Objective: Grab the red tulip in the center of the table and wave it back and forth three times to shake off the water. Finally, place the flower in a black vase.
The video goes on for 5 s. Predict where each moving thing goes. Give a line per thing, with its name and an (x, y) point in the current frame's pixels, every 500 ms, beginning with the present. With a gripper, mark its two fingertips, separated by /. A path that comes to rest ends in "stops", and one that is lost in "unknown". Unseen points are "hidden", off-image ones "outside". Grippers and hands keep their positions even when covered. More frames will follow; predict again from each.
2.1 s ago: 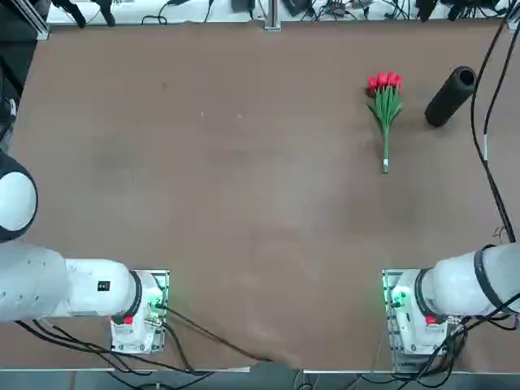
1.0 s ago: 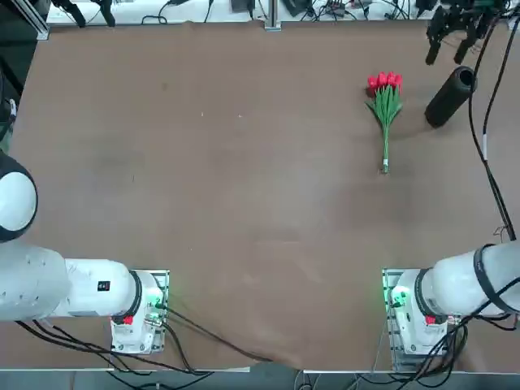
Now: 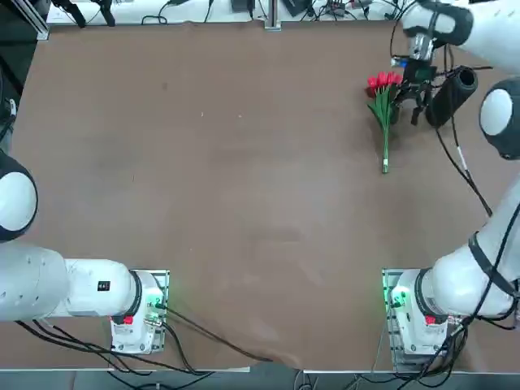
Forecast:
red tulip bouquet: (385, 112) (385, 112) (385, 112) (385, 112) (385, 113) (389, 99) (396, 71) (402, 50) hidden hidden hidden
right gripper: (393, 123)/(414, 124) (389, 126)/(407, 127) (385, 129)/(400, 130) (381, 132)/(392, 133) (382, 133)/(390, 133) (386, 120)/(392, 121) (391, 95)/(398, 96) (396, 76)/(403, 77) outside outside outside

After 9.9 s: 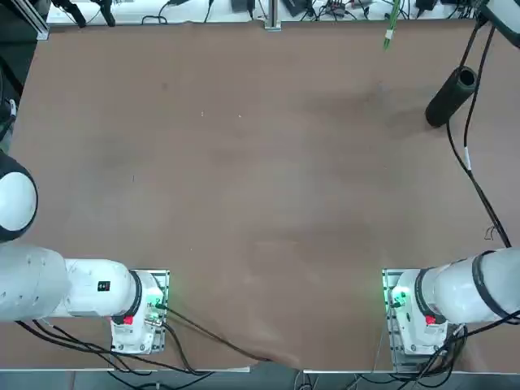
red tulip bouquet: (396, 4) (435, 7) (496, 6) (502, 8) (512, 16) (505, 20) (502, 24) (500, 26) (495, 32) (489, 39) (479, 48)
right gripper: outside outside outside outside outside (499, 21)/(505, 24) (491, 35)/(497, 37) (483, 45)/(490, 48) (477, 55)/(483, 58) (470, 66)/(476, 68) (464, 62)/(483, 71)

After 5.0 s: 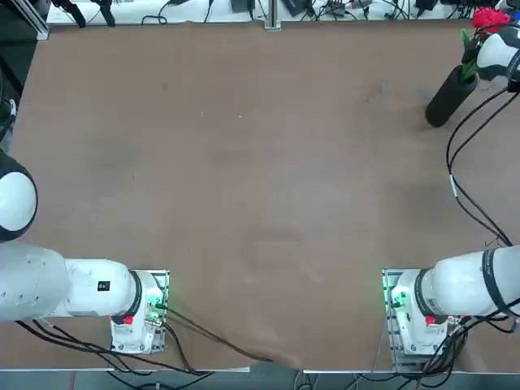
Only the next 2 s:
red tulip bouquet: (479, 48) (479, 59) stops
right gripper: (464, 62)/(483, 71) (470, 62)/(495, 72) (478, 49)/(505, 59) (438, 36)/(466, 38) (422, 23)/(451, 21)

